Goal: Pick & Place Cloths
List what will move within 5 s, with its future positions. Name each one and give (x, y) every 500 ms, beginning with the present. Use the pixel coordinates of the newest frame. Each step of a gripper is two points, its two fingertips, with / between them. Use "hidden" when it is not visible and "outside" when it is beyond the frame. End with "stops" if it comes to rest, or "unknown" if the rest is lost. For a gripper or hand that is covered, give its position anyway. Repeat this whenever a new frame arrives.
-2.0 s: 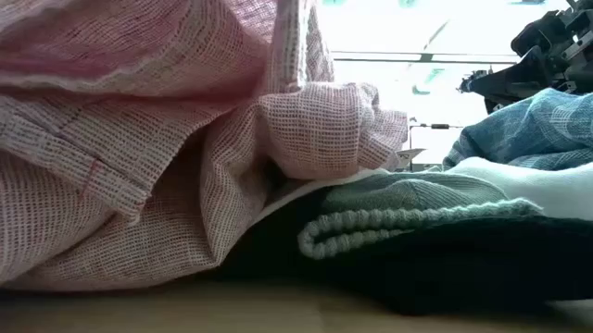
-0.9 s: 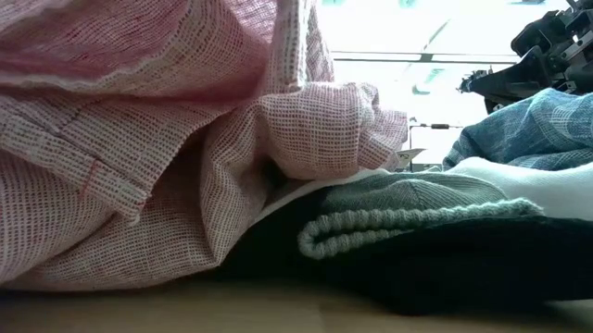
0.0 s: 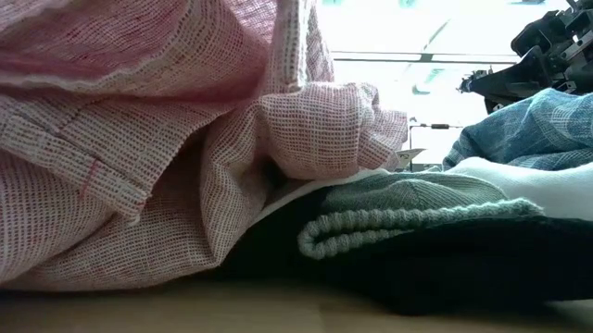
blue woven cloth: (532, 137) (532, 137) (532, 137) (532, 137) (532, 137) (532, 137) (532, 137) (532, 137) (532, 136) (534, 135) (543, 145)
robot's right gripper: (471, 88)/(471, 88) (469, 50)/(468, 51) (451, 63)/(451, 63) (435, 66)/(435, 66) (479, 57)/(479, 57) (544, 59)/(544, 59) outside outside outside/(588, 117) outside outside

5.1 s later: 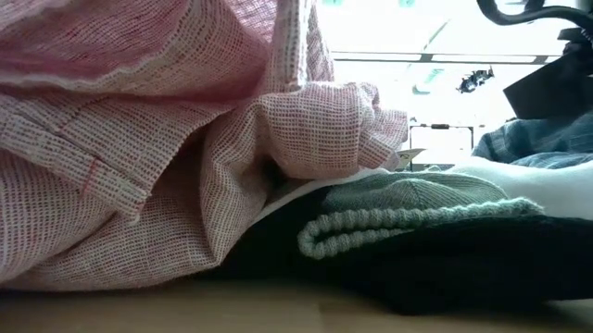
blue woven cloth: (544, 147) (542, 142) (538, 117) (472, 97) (403, 77) (334, 57) hidden hidden hidden hidden hidden
robot's right gripper: outside outside outside (527, 64)/(525, 66) (385, 52)/(386, 52) (334, 62)/(334, 62) (319, 125)/(320, 126) (325, 138)/(325, 138) (324, 162)/(324, 162) (326, 182)/(327, 182) (328, 179)/(329, 178)

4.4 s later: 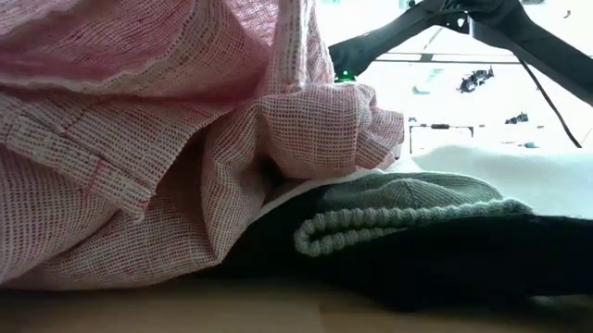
robot's left gripper: (145, 83)/(145, 83) (145, 83)/(145, 83) (145, 84)/(145, 83) (145, 84)/(145, 83) (145, 83)/(145, 83) (152, 83)/(151, 82) (169, 89)/(162, 79) (188, 89)/(179, 81) (183, 136)/(170, 132) (176, 152)/(136, 138) (180, 125)/(111, 123)
robot's right gripper: (326, 182)/(326, 182) (326, 182)/(328, 181) (328, 128)/(330, 133) (357, 71)/(358, 83) (393, 79)/(393, 93) (409, 81)/(408, 96) (412, 76)/(410, 92) (413, 74)/(412, 90) (414, 76)/(413, 92) stops

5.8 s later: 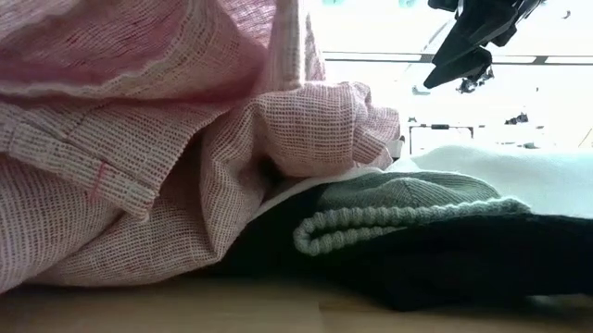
pink woven cloth: (165, 134) (238, 115) (303, 70) (319, 27) (315, 52) (310, 100) (308, 130) hidden hidden hidden (296, 148)
robot's left gripper: (138, 234)/(92, 245) (147, 184)/(143, 183) (226, 3)/(223, 0) outside (294, 15)/(294, 15) (304, 90)/(304, 91) (329, 132)/(329, 132) (315, 171)/(316, 171) (304, 167)/(309, 168) (300, 125)/(308, 126) (277, 122)/(278, 123)
robot's right gripper: (434, 65)/(427, 86) (438, 63)/(430, 84) (437, 63)/(429, 84) (425, 69)/(422, 85) (422, 46)/(423, 61) (425, 34)/(425, 50) stops

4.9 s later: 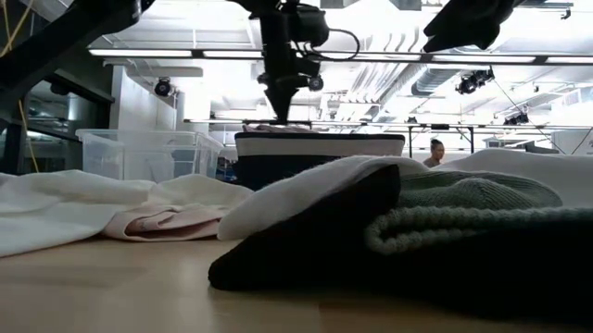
robot's left gripper: (281, 122)/(283, 123) (287, 131)/(287, 131) (311, 177)/(311, 177) (311, 192)/(311, 192) (300, 170)/(304, 172) (291, 133)/(298, 137) (260, 101)/(265, 99) (226, 78)/(225, 71) (129, 123)/(123, 121) (87, 199)/(79, 209) (72, 225)/(71, 226)
robot's right gripper: (425, 35)/(425, 50) (425, 38)/(425, 53) (424, 40)/(424, 54) (424, 40)/(424, 54) (424, 40)/(424, 55) (424, 40)/(424, 55) (429, 48)/(429, 62) stops

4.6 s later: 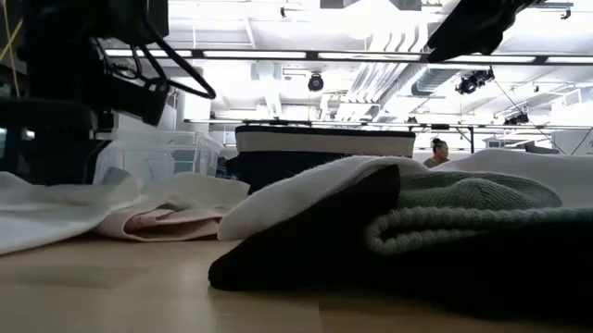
white cloth: (95, 204) (95, 202) (128, 155) (166, 101) (205, 38) (185, 53) (170, 89) (167, 132) (162, 157) (161, 164) (161, 167)
robot's left gripper: (81, 210)/(71, 220) (72, 225)/(71, 226) (100, 150)/(100, 150) (163, 36)/(163, 36) outside (178, 15)/(178, 15) (169, 55)/(170, 55) (178, 100)/(178, 100) (167, 127)/(167, 127) (163, 136)/(163, 136) (167, 150)/(168, 150)

